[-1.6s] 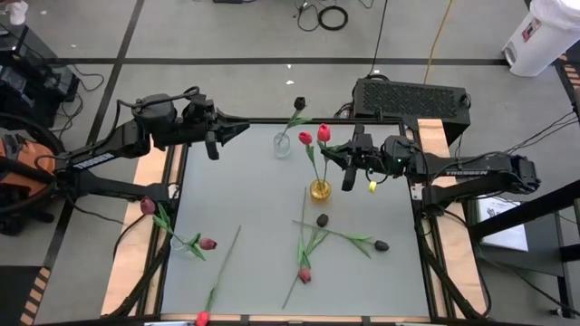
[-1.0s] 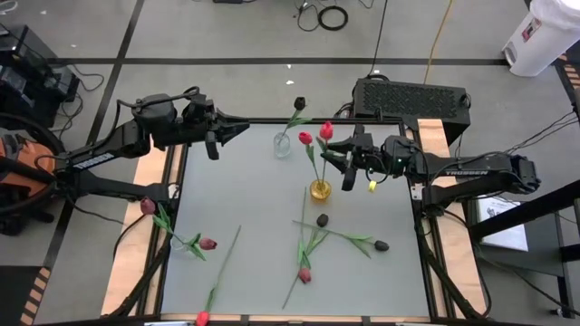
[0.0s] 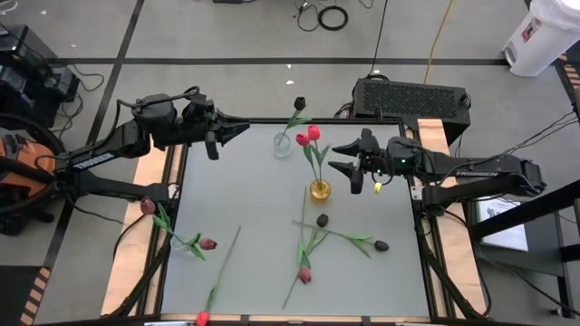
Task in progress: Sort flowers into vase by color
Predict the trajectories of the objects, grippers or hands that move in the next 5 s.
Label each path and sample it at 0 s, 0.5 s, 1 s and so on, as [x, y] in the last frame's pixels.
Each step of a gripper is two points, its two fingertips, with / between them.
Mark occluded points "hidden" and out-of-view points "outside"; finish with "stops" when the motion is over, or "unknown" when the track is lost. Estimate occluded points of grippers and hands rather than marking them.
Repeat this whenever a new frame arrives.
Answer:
robot's right gripper: [327, 163]/[330, 150] [344, 162]/[347, 151] [356, 176]/[357, 167] [360, 201]/[359, 193] [359, 228]/[360, 218] [363, 235]/[368, 225] [359, 236]/[367, 229] [365, 247]/[371, 237] [367, 249]/[372, 238] [367, 249]/[370, 241] [369, 246]/[370, 246]

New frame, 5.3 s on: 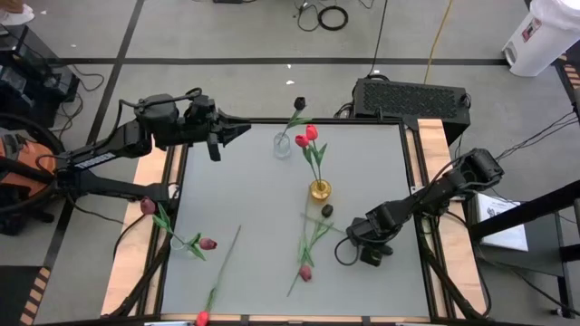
black tulip: [356, 237] [364, 236] [367, 235] [352, 225] [337, 215] [322, 203] [307, 190] [306, 192] [305, 193] [307, 194] [312, 198]
robot's left gripper: [249, 122]/[250, 126] [249, 122]/[250, 126] [249, 122]/[250, 126] [250, 125]/[250, 130] [250, 134]/[249, 139] [248, 137]/[245, 141] [249, 137]/[247, 141] [250, 131]/[248, 136] [253, 134]/[251, 138] [257, 145]/[255, 150] [256, 146]/[253, 150]
robot's right gripper: [374, 248]/[374, 248] [385, 242]/[385, 242] [390, 238]/[390, 238] [390, 237]/[390, 236] [369, 232]/[369, 232] [336, 216]/[336, 216] [327, 211]/[327, 211] [330, 216]/[330, 216] [328, 214]/[328, 214] [330, 215]/[330, 215] [336, 219]/[336, 219]

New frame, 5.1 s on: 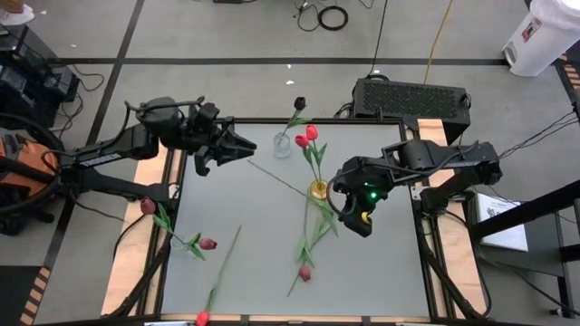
black tulip: [313, 199] [311, 192] [308, 183] [303, 176] [296, 170] stops
robot's left gripper: [255, 148]/[252, 153] [257, 139]/[253, 149] [257, 133]/[251, 143] [256, 126]/[251, 136] [266, 125]/[260, 135] [273, 127]/[266, 137] [278, 127]/[273, 137] [278, 127]/[273, 136] [276, 129]/[274, 133] [275, 130]/[275, 131] [276, 134]/[275, 134]
robot's right gripper: [340, 220]/[340, 220] [342, 218]/[342, 218] [330, 209]/[330, 209] [319, 201]/[319, 201] [307, 197]/[307, 197] [305, 194]/[305, 194] [305, 194]/[305, 194] [305, 194]/[305, 194] [305, 194]/[305, 194] [305, 194]/[305, 194] [302, 193]/[303, 188]

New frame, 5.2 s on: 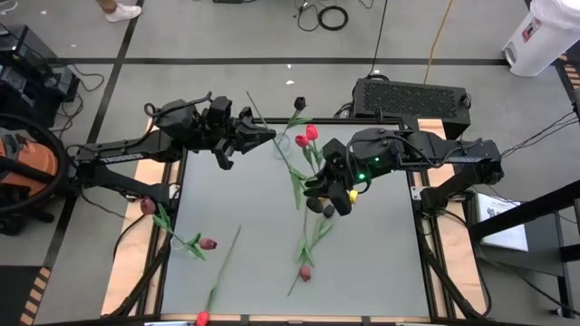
black tulip: [292, 168] [284, 150] [277, 137] [268, 111] [261, 86] [263, 71] [274, 72] [285, 73] [291, 75] [296, 77] [298, 81]
robot's left gripper: [275, 134]/[274, 134] [264, 113]/[264, 114] [244, 90]/[244, 90] [219, 68]/[219, 68] [203, 44]/[203, 44] [212, 37]/[212, 37] [230, 38]/[230, 38] [241, 40]/[241, 40] [244, 41]/[244, 41] [250, 47]/[250, 47] [252, 51]/[252, 51]
robot's right gripper: [304, 194]/[305, 186] [323, 179]/[323, 169] [325, 153]/[327, 141] [314, 133]/[317, 119] [287, 121]/[292, 107] [286, 95]/[293, 82] [288, 87]/[296, 73] [291, 85]/[299, 71] [292, 89]/[299, 74] [293, 93]/[301, 77] [294, 93]/[302, 78]

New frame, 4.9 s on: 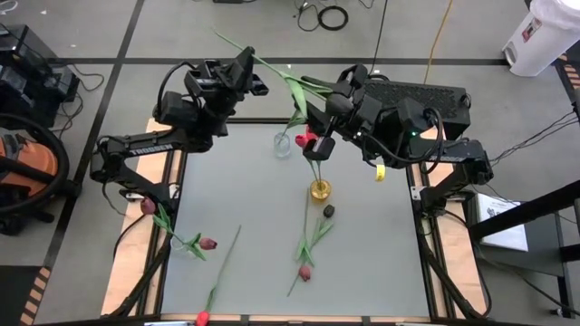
black tulip: [297, 81] [300, 83] [301, 85] [308, 84] [329, 71] [350, 59] [352, 61] [340, 73] [322, 84] [295, 95] [283, 102]
robot's left gripper: [251, 50]/[251, 50] [255, 53]/[255, 53] [256, 53]/[256, 53] [259, 56]/[256, 56] [268, 67]/[257, 66] [282, 77]/[276, 79] [254, 83]/[254, 89] [247, 97]/[250, 103] [247, 99]/[251, 106] [248, 100]/[251, 108] [261, 111]/[263, 120]
robot's right gripper: [293, 92]/[301, 77] [296, 92]/[303, 77] [299, 85]/[300, 84] [299, 84]/[299, 84] [305, 73]/[305, 73] [337, 54]/[337, 53] [368, 52]/[368, 52] [349, 71]/[349, 71] [308, 87]/[308, 87] [281, 105]/[281, 105] [279, 100]/[279, 100]

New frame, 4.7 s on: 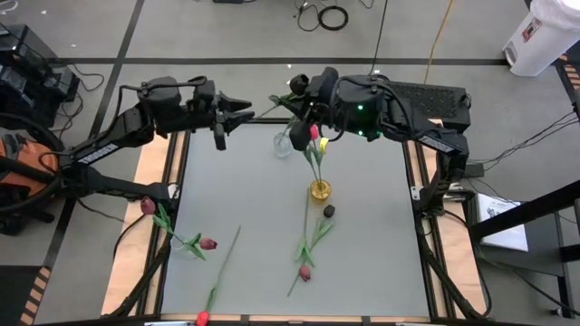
black tulip: [284, 100] [283, 104] [282, 108] [281, 112] [280, 116] [277, 115] [273, 116] [272, 116] [272, 116] [272, 105] [278, 93]
robot's left gripper: [251, 105]/[253, 114] [263, 110]/[266, 119] [265, 109]/[267, 119] [273, 117]/[274, 128] [274, 113]/[275, 123] [274, 114]/[275, 124] [274, 114]/[275, 125] [275, 120]/[275, 121] [275, 121]/[275, 122] [274, 112]/[274, 112] [280, 96]/[280, 96]
robot's right gripper: [281, 100]/[281, 100] [279, 101]/[279, 101] [279, 107]/[279, 107] [277, 114]/[277, 114] [279, 117]/[279, 117] [277, 115]/[277, 115] [270, 120]/[270, 120] [270, 119]/[270, 119] [270, 119]/[270, 118] [277, 116]/[282, 107] [299, 111]/[305, 102]

